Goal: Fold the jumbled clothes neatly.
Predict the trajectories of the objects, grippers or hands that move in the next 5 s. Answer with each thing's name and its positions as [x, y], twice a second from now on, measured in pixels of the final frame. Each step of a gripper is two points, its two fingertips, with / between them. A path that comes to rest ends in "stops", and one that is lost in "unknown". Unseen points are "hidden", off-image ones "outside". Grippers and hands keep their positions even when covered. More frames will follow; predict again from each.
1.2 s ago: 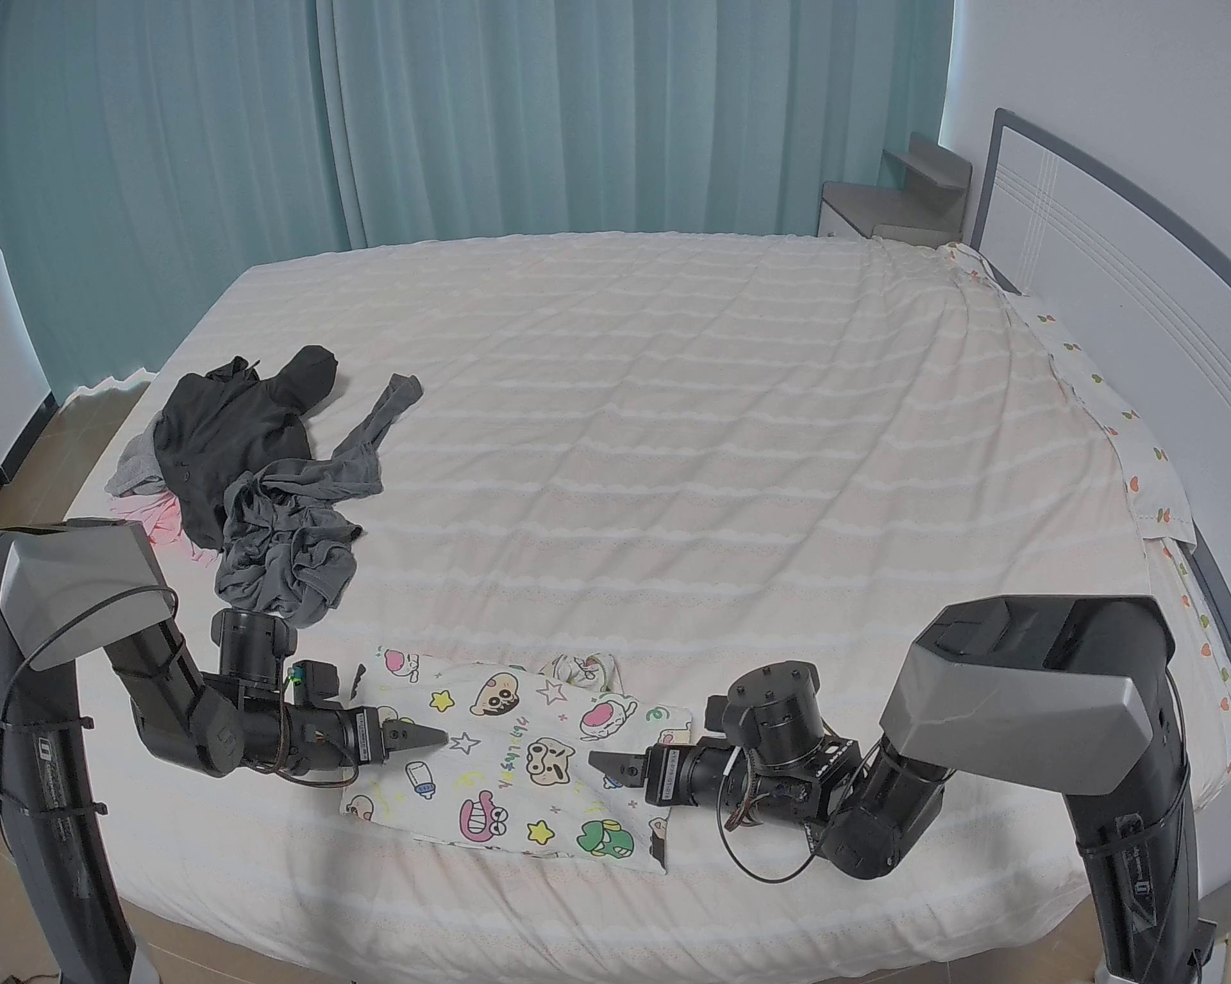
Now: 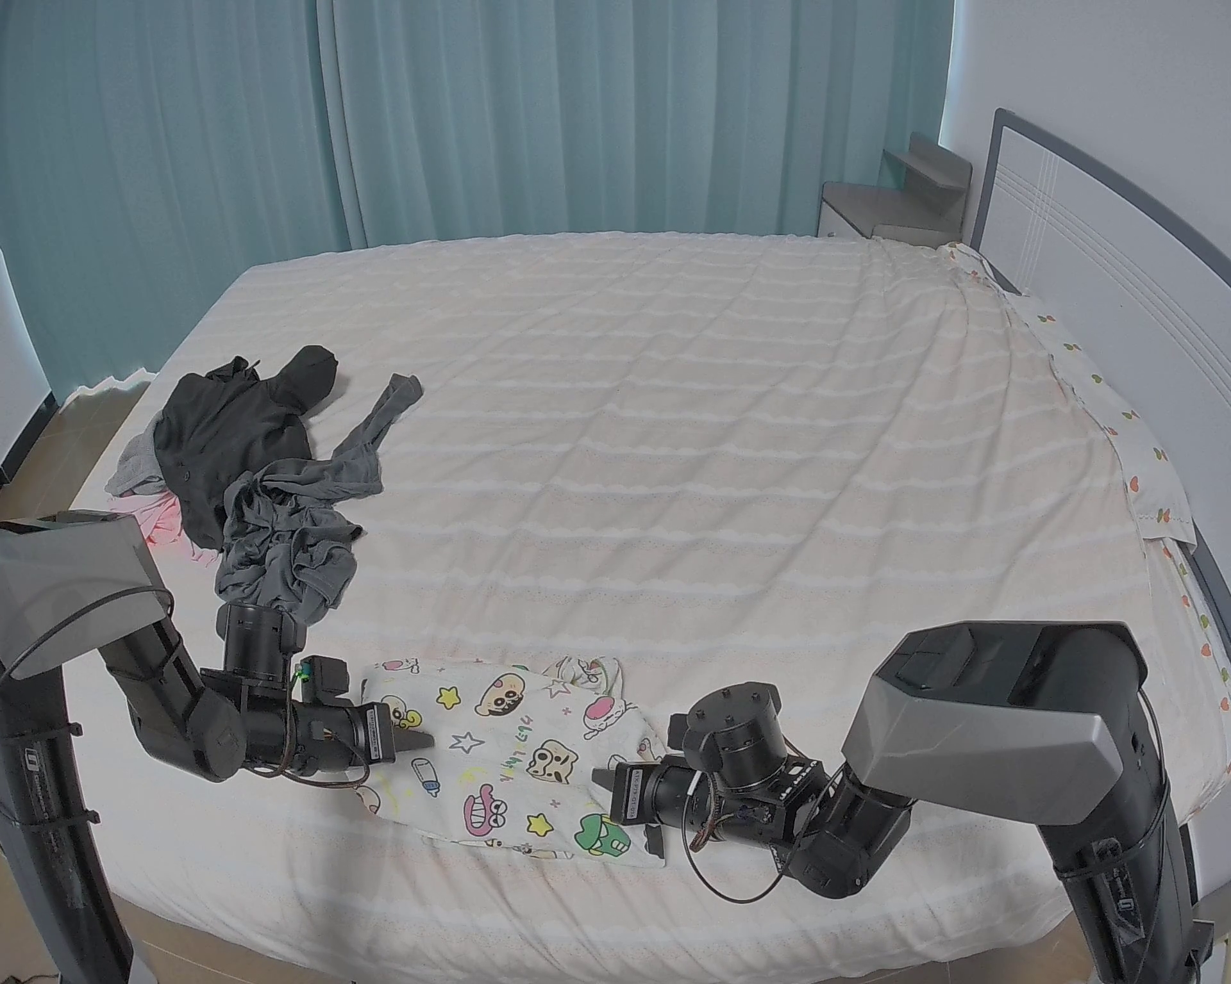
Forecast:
white cartoon-print garment: [512, 757] [516, 746] [535, 740] [576, 734] [621, 743] [665, 751] [658, 776] [650, 800] [645, 805] stops
robot's left gripper: [417, 736]/[423, 735] [427, 721]/[432, 719] [452, 716]/[458, 714] [507, 718]/[514, 717] [577, 721]/[585, 719] [580, 743]/[588, 741] [562, 791]/[570, 790] [551, 812]/[560, 811] [546, 816]/[554, 816] [535, 809]/[544, 809] [500, 814]/[583, 807]
robot's right gripper: [596, 764]/[602, 763] [596, 744]/[602, 744] [611, 739]/[617, 740] [651, 723]/[656, 724] [721, 722]/[726, 723] [760, 734]/[765, 735] [763, 767]/[768, 767] [770, 786]/[777, 787] [753, 802]/[823, 810] [766, 808]/[837, 815] [772, 795]/[843, 802]

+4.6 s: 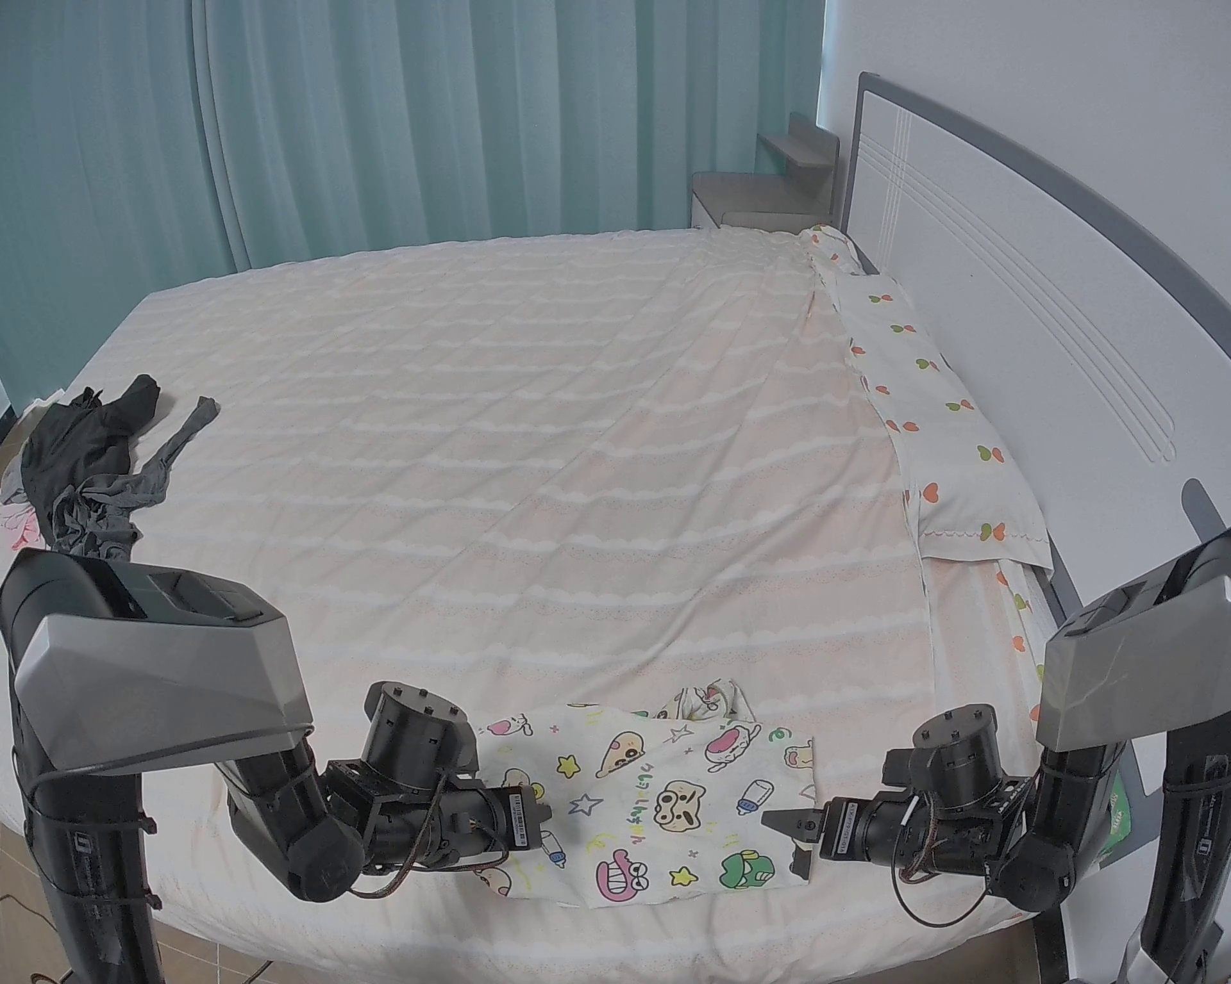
robot's left gripper: [537, 808]/[545, 807] [496, 803]/[579, 795] [451, 773]/[525, 758] [435, 790]/[489, 758] [425, 798]/[475, 764] [425, 801]/[477, 769] [426, 805]/[479, 775] [422, 794]/[477, 766] [371, 738]/[439, 724] [229, 734]/[314, 736] [39, 765]/[115, 789]
robot's right gripper: [766, 808]/[837, 815] [779, 781]/[851, 790] [802, 715]/[874, 725] [765, 723]/[835, 735] [757, 722]/[789, 727] [788, 708]/[791, 708] [806, 681]/[810, 682] [816, 647]/[878, 668] [947, 608]/[1003, 638] [1102, 650]/[1140, 677] [1200, 755]/outside

